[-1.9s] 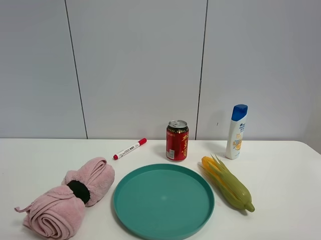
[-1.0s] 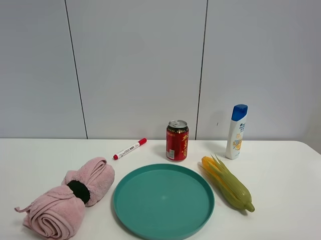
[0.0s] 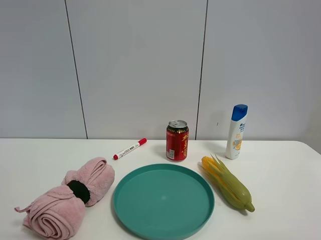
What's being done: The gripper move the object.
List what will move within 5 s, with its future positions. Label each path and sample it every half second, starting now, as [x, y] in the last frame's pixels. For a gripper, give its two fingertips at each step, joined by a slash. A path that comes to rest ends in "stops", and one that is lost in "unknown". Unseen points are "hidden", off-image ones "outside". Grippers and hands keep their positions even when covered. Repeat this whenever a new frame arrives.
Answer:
black robot gripper: outside outside outside outside [284, 119]/[287, 115] [269, 125]/[273, 121] [250, 134]/[254, 131] [245, 138]/[249, 135] [246, 135]/[250, 131] [244, 127]/[250, 123] [234, 126]/[243, 123]

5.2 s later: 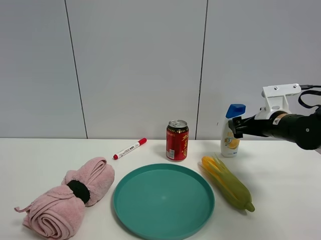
white shampoo bottle with blue cap: [233, 130] [233, 130] [233, 130] [227, 131] [226, 128] [218, 104] [188, 74] [141, 96] [141, 137] [142, 163] [138, 163]
black robot gripper: [229, 125]/[240, 122] [219, 130]/[232, 127] [209, 130]/[224, 127] [208, 134]/[221, 129] [209, 130]/[220, 125] [199, 106]/[211, 101] [166, 79]/[178, 72] [112, 101]/[126, 90] [113, 143]/[126, 132] [116, 177]/[127, 162] [115, 180]/[124, 165]

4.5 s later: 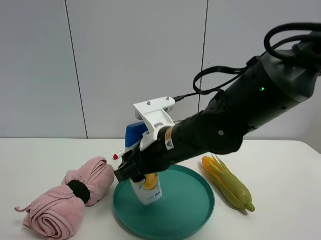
white shampoo bottle with blue cap: [142, 163] [138, 163] [135, 163] [133, 165] [133, 168] [132, 170] stops
black robot gripper: [116, 176]/[127, 162] [115, 180]/[124, 165] [113, 183]/[120, 167] [112, 187]/[118, 170] [112, 189]/[116, 173] [111, 192]/[114, 175] [110, 189]/[108, 176] [113, 195]/[109, 182] [114, 182]/[107, 171] [105, 116]/[100, 109] [121, 81]/[118, 75]

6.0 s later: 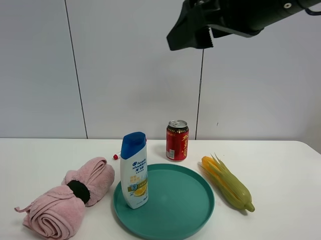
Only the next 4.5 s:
black robot gripper: [171, 46]/[169, 39] [276, 37]/[275, 31] outside outside outside outside outside outside outside outside

